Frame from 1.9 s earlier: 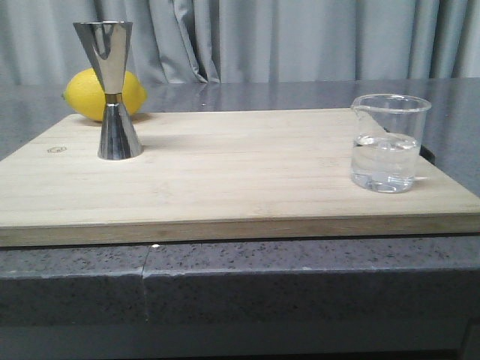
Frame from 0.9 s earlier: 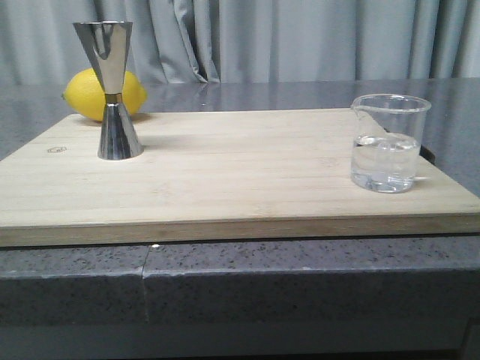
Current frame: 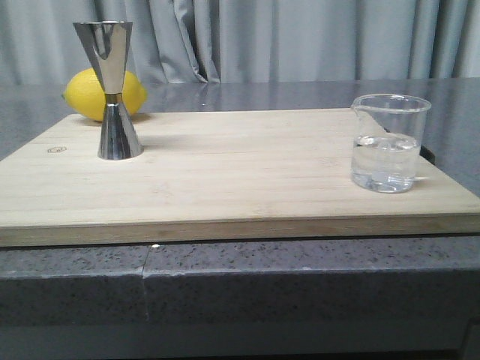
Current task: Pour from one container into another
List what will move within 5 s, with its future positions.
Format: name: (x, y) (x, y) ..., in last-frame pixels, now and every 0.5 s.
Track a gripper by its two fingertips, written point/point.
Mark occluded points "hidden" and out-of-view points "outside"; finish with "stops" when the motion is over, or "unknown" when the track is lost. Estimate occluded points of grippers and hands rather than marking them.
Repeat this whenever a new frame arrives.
robot's left gripper: outside outside outside outside outside outside outside outside outside/(24, 59) (64, 124)/(94, 125) (95, 111)/(122, 111)

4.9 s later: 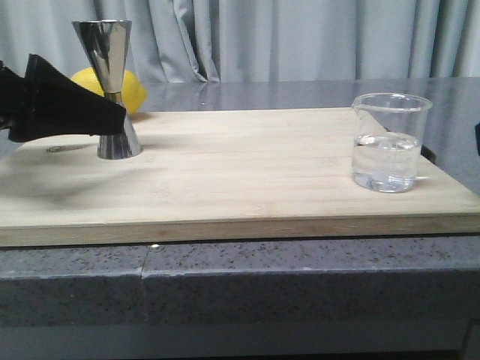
steel double-cone jigger: (111, 89) (111, 89) (111, 89) (111, 89) (110, 87) (115, 75) (120, 59) (125, 47) stops
robot's left gripper: (86, 118)/(114, 120) (108, 100)/(133, 100) (128, 109)/(148, 107) (135, 116)/(149, 115) (137, 118)/(144, 117) (144, 103)/(149, 102) (153, 68)/(156, 67) stops
robot's right gripper: outside outside outside outside outside (467, 149)/outside (457, 148)/outside (397, 163)/(449, 150) (366, 150)/(417, 136) (352, 145)/(403, 132) (345, 144)/(395, 130)

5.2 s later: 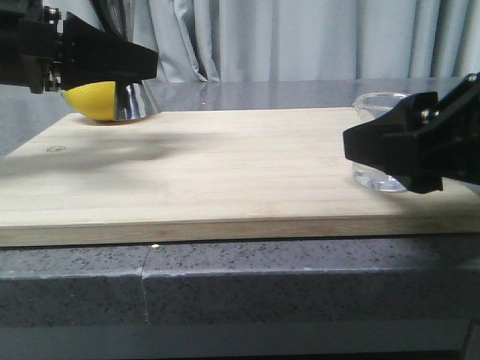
steel double-cone jigger: (125, 47) (125, 47) (125, 49) (136, 58) (157, 70) (168, 76) (181, 73) (181, 74) stops
small glass beaker: (388, 143) (385, 142) (338, 60) hidden (277, 0) hidden hidden hidden hidden hidden hidden
robot's left gripper: (153, 67)/(157, 65) (153, 67)/(157, 65) (153, 68)/(157, 67) (160, 80)/(163, 79) (187, 94)/(190, 94) (197, 101)/(200, 102) (208, 97)/(211, 98) (207, 99)/(210, 101) stops
robot's right gripper: (346, 143)/(393, 130) (345, 143)/(381, 131) (306, 58)/(342, 49) outside outside outside outside outside outside outside outside

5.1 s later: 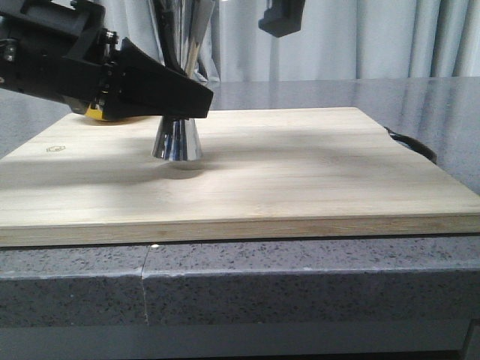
steel double-cone jigger: (181, 77) (181, 77) (182, 72) (182, 72) (182, 73) (183, 74) (183, 73) (184, 69) (184, 61) stops
small glass beaker: hidden hidden hidden hidden hidden hidden hidden hidden hidden (307, 28) (295, 76)
robot's left gripper: (206, 100)/(209, 102) (206, 100)/(209, 102) (207, 95)/(210, 96) (207, 95)/(210, 96) (207, 95)/(210, 97) (207, 95)/(210, 97) (207, 94)/(210, 95) (207, 90)/(210, 91) (208, 79)/(212, 80) (208, 73)/(211, 75) (207, 73)/(211, 76)
robot's right gripper: outside outside outside outside outside outside outside outside outside (293, 34)/(319, 24) (274, 82)/(297, 75)

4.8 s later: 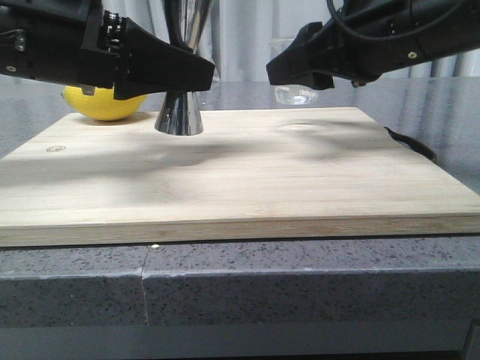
steel double-cone jigger: (184, 57) (184, 58) (185, 59) (185, 60) (185, 60) (185, 60) (185, 61) (191, 81) (201, 68) (187, 65) (172, 61)
small glass beaker: (295, 71) (294, 83) (294, 94) (292, 101) stops
robot's left gripper: (208, 73)/(211, 75) (206, 75)/(210, 78) (206, 74)/(210, 76) (206, 74)/(210, 77) (206, 74)/(210, 77) (206, 74)/(210, 77) (206, 74)/(210, 77) (213, 96)/(216, 99) (225, 83)/(228, 85) (186, 72)/(189, 75) (186, 72)/(189, 74)
robot's right gripper: (273, 72)/(297, 64) (274, 84)/(296, 76) (271, 97)/(293, 88) (268, 104)/(290, 95) (267, 104)/(290, 95) (261, 102)/(299, 88) (265, 2)/outside outside outside stops

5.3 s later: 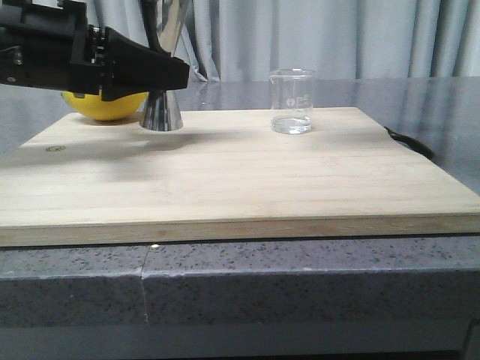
steel double-cone jigger: (163, 58) (173, 61) (177, 68) (178, 83) stops
robot's left gripper: (186, 72)/(189, 74) (197, 73)/(200, 76) (199, 87)/(202, 90) (200, 96)/(203, 98) (200, 96)/(203, 98) (201, 97)/(203, 99) (205, 99)/(207, 101) (205, 99)/(207, 100) (205, 99)/(207, 100) (204, 100)/(208, 102) (200, 116)/(208, 120)

